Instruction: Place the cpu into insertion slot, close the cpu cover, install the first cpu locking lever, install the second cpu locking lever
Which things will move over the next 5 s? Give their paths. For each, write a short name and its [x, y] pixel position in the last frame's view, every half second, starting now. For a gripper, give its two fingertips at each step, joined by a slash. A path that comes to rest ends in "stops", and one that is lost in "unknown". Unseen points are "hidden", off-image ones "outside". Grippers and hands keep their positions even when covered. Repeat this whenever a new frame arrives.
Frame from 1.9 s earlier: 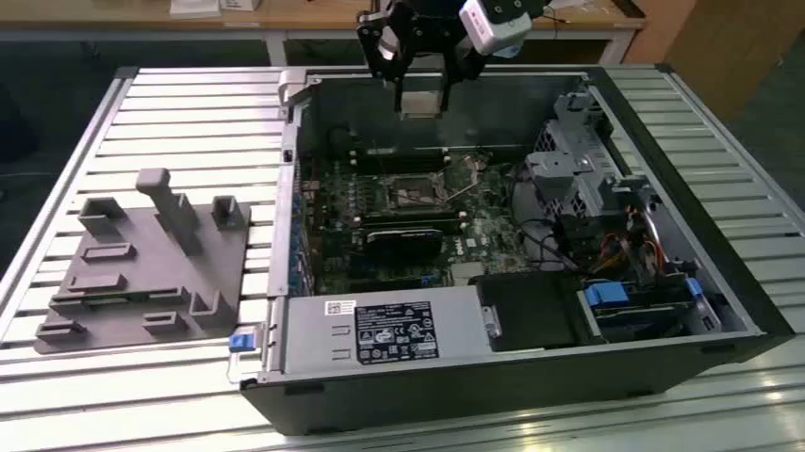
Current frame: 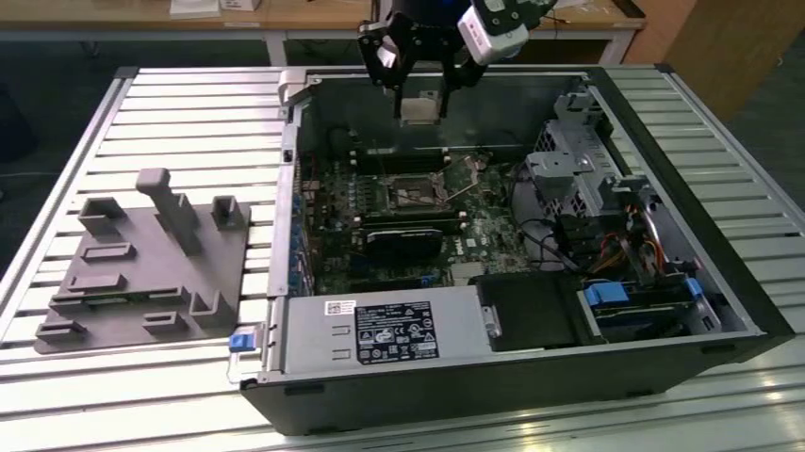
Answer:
square silver CPU: [420, 110] [419, 116] [418, 122] [418, 128] [420, 135] [422, 142] [422, 147] [422, 152] [421, 156] stops
gripper: [436, 123]/[400, 123] [435, 128]/[400, 129] [434, 134]/[399, 135] [434, 139]/[399, 140] [435, 144]/[401, 145] [437, 149]/[403, 150] [437, 155]/[404, 156] [437, 159]/[404, 160] [436, 163]/[404, 164] stops

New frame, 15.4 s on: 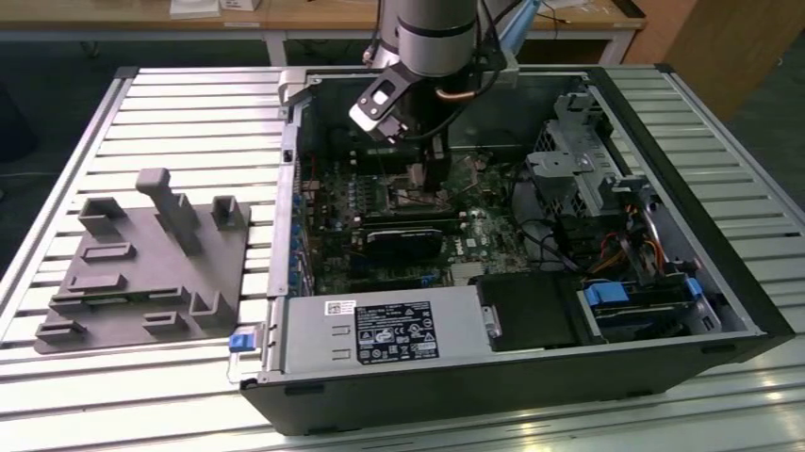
square silver CPU: [421, 175] [421, 172] [420, 169] [419, 172] [419, 177] [419, 181] [417, 184] [416, 186] stops
gripper: [430, 196]/[426, 173] [429, 194]/[427, 171] [428, 189]/[425, 165] [427, 192]/[424, 168] [426, 196]/[422, 172] [426, 200]/[422, 176] [425, 204]/[421, 181] [423, 206]/[418, 183] stops

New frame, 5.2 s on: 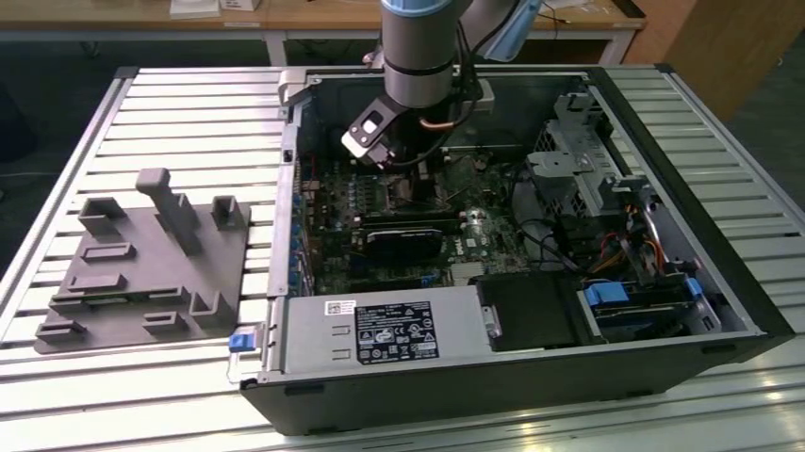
gripper: [418, 208]/[414, 186] [417, 209]/[414, 187] [417, 209]/[414, 187] [417, 210]/[413, 186] [418, 210]/[413, 185] [418, 204]/[414, 179] [419, 199]/[415, 173] [420, 193]/[415, 167] stops

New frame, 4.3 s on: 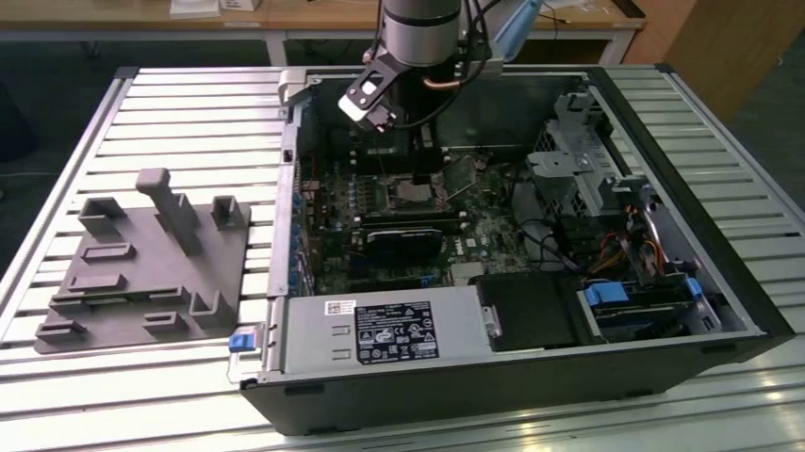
gripper: [421, 189]/[416, 163] [421, 189]/[416, 163] [420, 185]/[417, 169] [419, 181]/[418, 175] [418, 178]/[418, 177] [418, 177]/[418, 177] [419, 173]/[419, 173] stops

